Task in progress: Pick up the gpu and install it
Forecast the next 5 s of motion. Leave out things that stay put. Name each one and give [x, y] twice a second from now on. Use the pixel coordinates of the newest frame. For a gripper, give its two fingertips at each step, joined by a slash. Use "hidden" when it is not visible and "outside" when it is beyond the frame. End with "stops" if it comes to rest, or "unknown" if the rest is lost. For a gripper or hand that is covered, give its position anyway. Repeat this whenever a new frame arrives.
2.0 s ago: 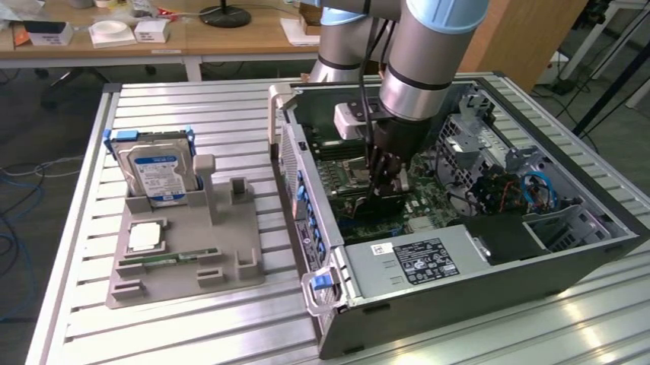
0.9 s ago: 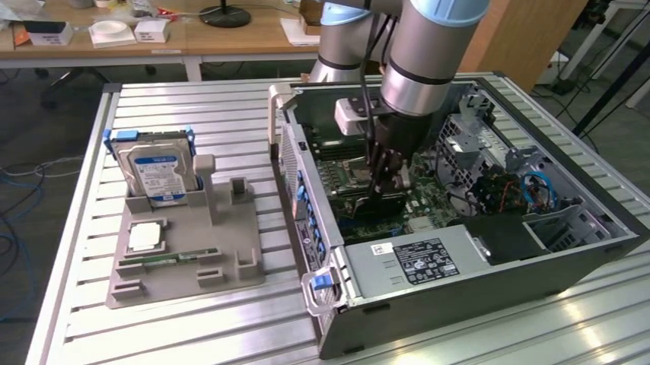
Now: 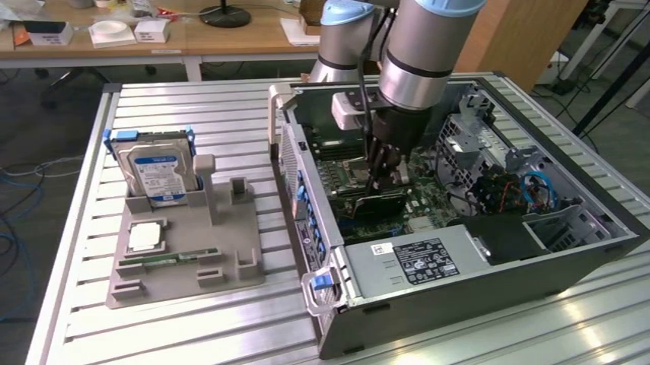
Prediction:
gripper: [372, 194]/[372, 194] [367, 193]/[367, 194] [361, 194]/[361, 194] [356, 193]/[356, 193] [351, 192]/[351, 192] [347, 192]/[347, 192] [342, 193]/[342, 193] [342, 193]/[342, 193] [333, 188]/[333, 189] [328, 188]/[328, 188] [326, 188]/[326, 188]

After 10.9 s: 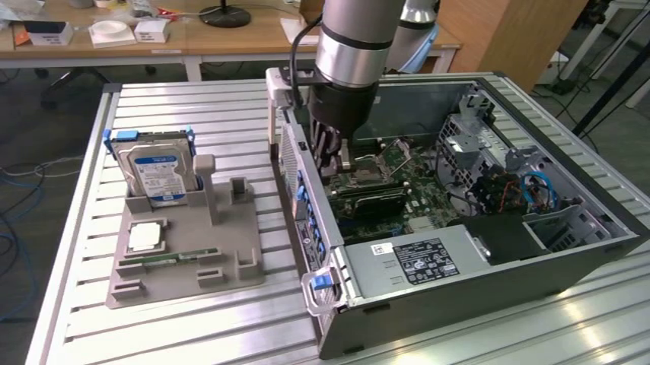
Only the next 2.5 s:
gripper: [320, 185]/[320, 185] [321, 185]/[321, 186] [322, 185]/[322, 185] [323, 183]/[323, 184] [329, 182]/[329, 183] [335, 182]/[336, 182]

